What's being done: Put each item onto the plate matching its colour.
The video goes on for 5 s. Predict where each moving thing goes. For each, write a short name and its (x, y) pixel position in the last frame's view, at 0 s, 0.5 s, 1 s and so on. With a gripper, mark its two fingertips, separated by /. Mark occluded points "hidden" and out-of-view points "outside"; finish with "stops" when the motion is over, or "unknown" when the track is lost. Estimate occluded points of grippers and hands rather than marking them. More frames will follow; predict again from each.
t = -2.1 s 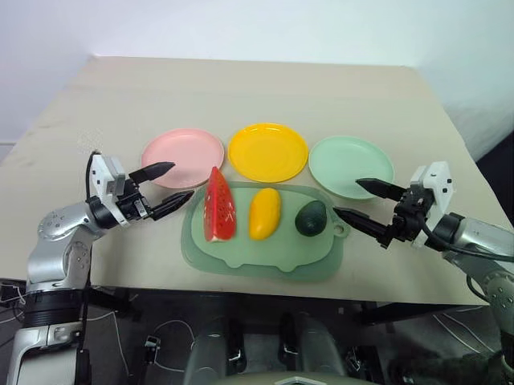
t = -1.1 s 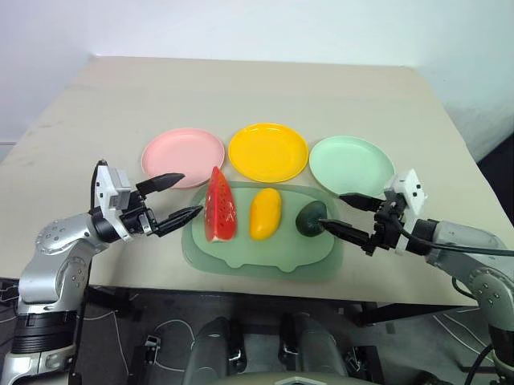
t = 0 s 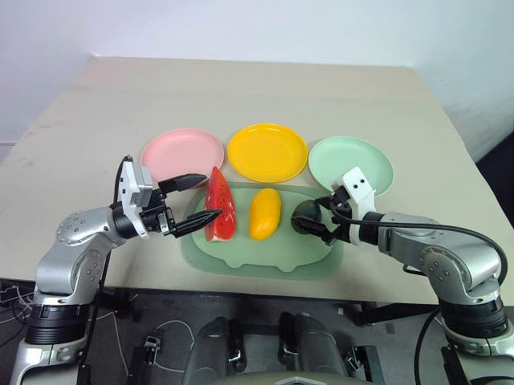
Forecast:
dark green avocado: (307, 217) (304, 216) (304, 209) (302, 209) (295, 217) (283, 218) (278, 224) (301, 235) (334, 233) stops
yellow mango: (264, 213) (264, 213) (263, 215) (263, 215) (262, 215) (256, 208) (253, 203) (258, 209) stops
right gripper: (314, 201)/(292, 220) (323, 217)/(301, 236) (324, 209)/(304, 231) (321, 200)/(304, 227) (306, 200)/(296, 234) (296, 203)/(290, 229) (296, 207)/(293, 226) (298, 206)/(294, 235) (296, 206)/(291, 240) (319, 201)/(306, 230) (333, 214)/(317, 238)

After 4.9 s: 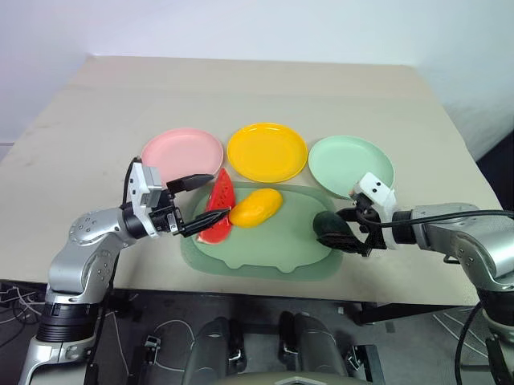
dark green avocado: (334, 230) (338, 229) (339, 174) (339, 160) stops
left gripper: (214, 176)/(230, 209) (212, 181)/(227, 215) (204, 178)/(221, 212) (194, 171)/(213, 204) (186, 169)/(208, 201) (185, 164)/(207, 195) (186, 164)/(208, 196) (185, 165)/(206, 197) stops
right gripper: (333, 214)/(316, 239) (335, 211)/(320, 233) (336, 160)/(320, 177) (335, 145)/(320, 164) (337, 124)/(313, 144) (308, 149)/(291, 177) (293, 168)/(280, 201) (285, 180)/(274, 215) (280, 186)/(271, 221) (265, 183)/(266, 222) (260, 185)/(266, 221)

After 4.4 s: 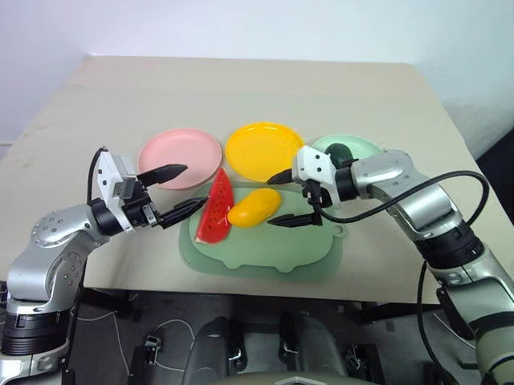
yellow mango: (255, 207) (258, 205) (260, 203) (261, 187) (263, 158) (265, 153) (267, 154) (267, 154) (272, 155) stops
left gripper: (188, 167)/(209, 197) (185, 167)/(207, 198) (182, 168)/(204, 199) (181, 167)/(204, 198) (181, 166)/(204, 197) (178, 163)/(202, 193) (174, 159)/(200, 188) (170, 161)/(198, 184) (177, 167)/(210, 184) (188, 182)/(219, 194) (198, 192)/(225, 201)
right gripper: (266, 183)/(267, 222) (261, 184)/(266, 221) (256, 186)/(265, 220) (258, 171)/(262, 205) (264, 147)/(259, 171) (269, 142)/(261, 168) (274, 141)/(263, 172) (288, 160)/(270, 188) (297, 167)/(279, 194) (302, 165)/(283, 192) (307, 162)/(287, 188)

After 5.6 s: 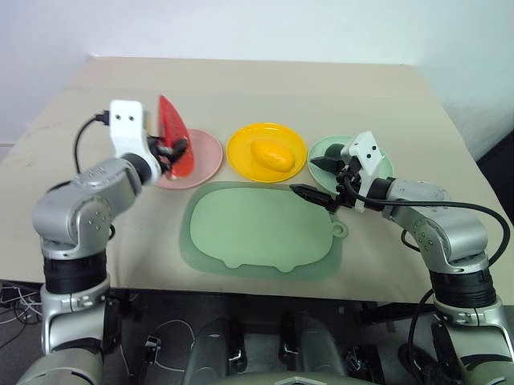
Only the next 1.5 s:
red watermelon slice: (175, 139) (180, 143) (188, 146) (187, 148)
left gripper: (161, 140)/(186, 140) (165, 143)/(190, 144) (168, 141)/(195, 145) (159, 134)/(189, 144)
right gripper: (310, 160)/(289, 185) (309, 159)/(287, 185) (313, 155)/(291, 180) (319, 150)/(296, 173)

